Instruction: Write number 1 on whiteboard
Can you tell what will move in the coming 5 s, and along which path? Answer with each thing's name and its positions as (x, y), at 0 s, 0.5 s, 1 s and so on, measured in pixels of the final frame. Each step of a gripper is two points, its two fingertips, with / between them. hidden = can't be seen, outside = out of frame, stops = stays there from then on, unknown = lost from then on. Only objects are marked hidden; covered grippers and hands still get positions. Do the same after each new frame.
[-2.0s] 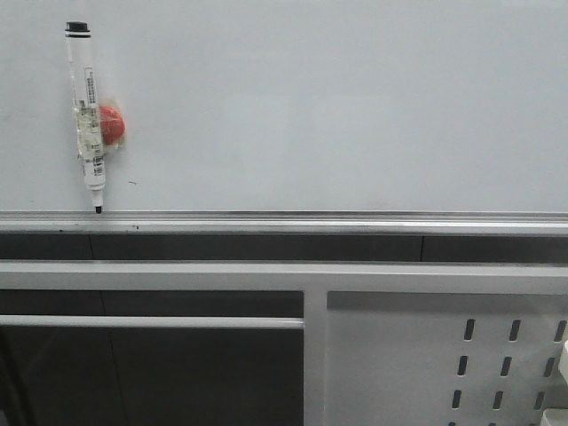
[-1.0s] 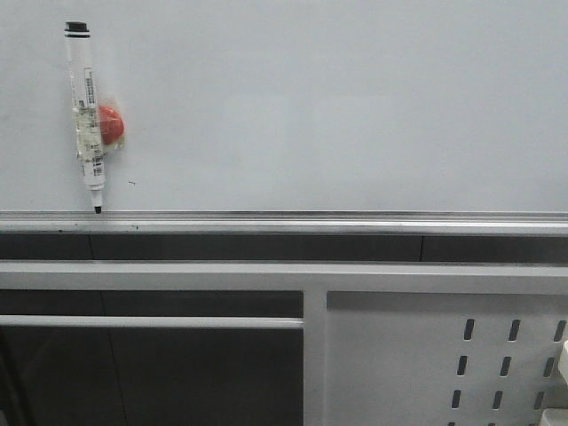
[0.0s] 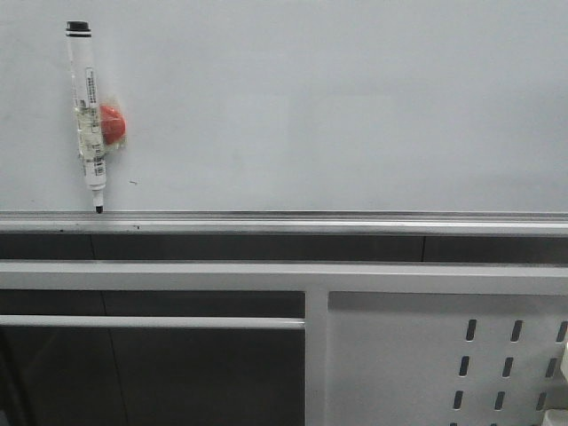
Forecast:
white marker with red magnet: (91, 118) (91, 118) (91, 118) (91, 118) (92, 117) (108, 98) (152, 60) (209, 59) (189, 80) stops
left black gripper: outside outside outside (116, 146)/(71, 120) (130, 147)/(99, 132) (137, 135)/(118, 130) (168, 120)/(148, 107) (201, 137)/(181, 111) (166, 164)/(149, 120) stops
right black gripper: outside outside outside outside outside outside outside outside outside (195, 39)/(259, 28) (157, 55)/(227, 54)

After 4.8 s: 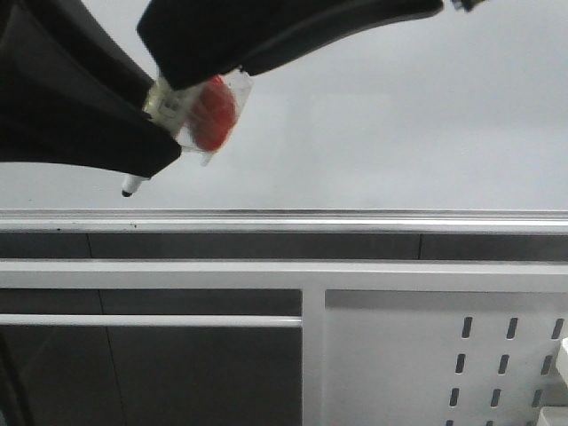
white marker with red magnet: (190, 78) (192, 83) (172, 54) (160, 37) hidden hidden (302, 2) (303, 2) (303, 37) (303, 89) (312, 114)
right black gripper: (158, 60)/(235, 55) (155, 47)/(216, 53) outside outside outside outside outside outside outside (309, 124)/(300, 79) (295, 144)/(297, 110)

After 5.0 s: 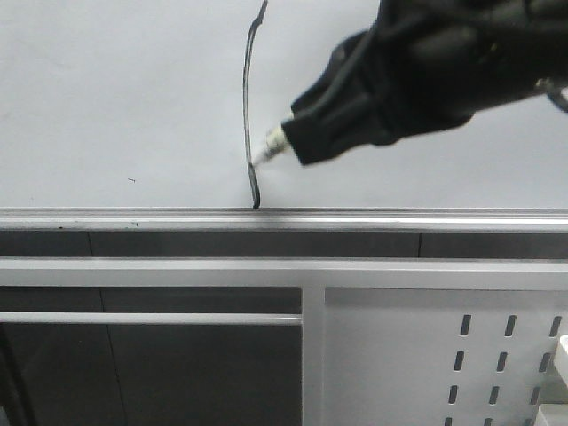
white marker with red magnet: (312, 114) (172, 51) (87, 13) hidden hidden hidden hidden hidden hidden hidden hidden

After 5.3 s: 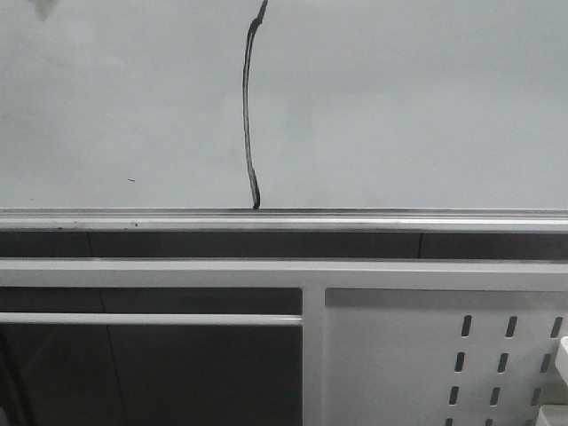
white marker with red magnet: hidden hidden (82, 3) (119, 9) (165, 18) (170, 21) (175, 24) (179, 27) (176, 30) (173, 33) (170, 35)
left black gripper: outside outside outside outside (182, 23)/(160, 25) (186, 30)/(163, 33) (191, 37)/(167, 41) (195, 44)/(170, 50) (196, 50)/(170, 57) (198, 56)/(169, 64) (199, 61)/(169, 71)

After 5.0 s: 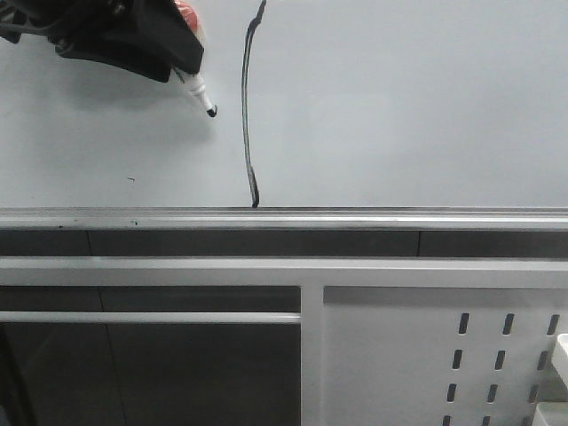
left black gripper: (199, 61)/(169, 71) (185, 29)/(128, 42) (175, 3)/(96, 20) outside outside outside outside outside outside outside outside

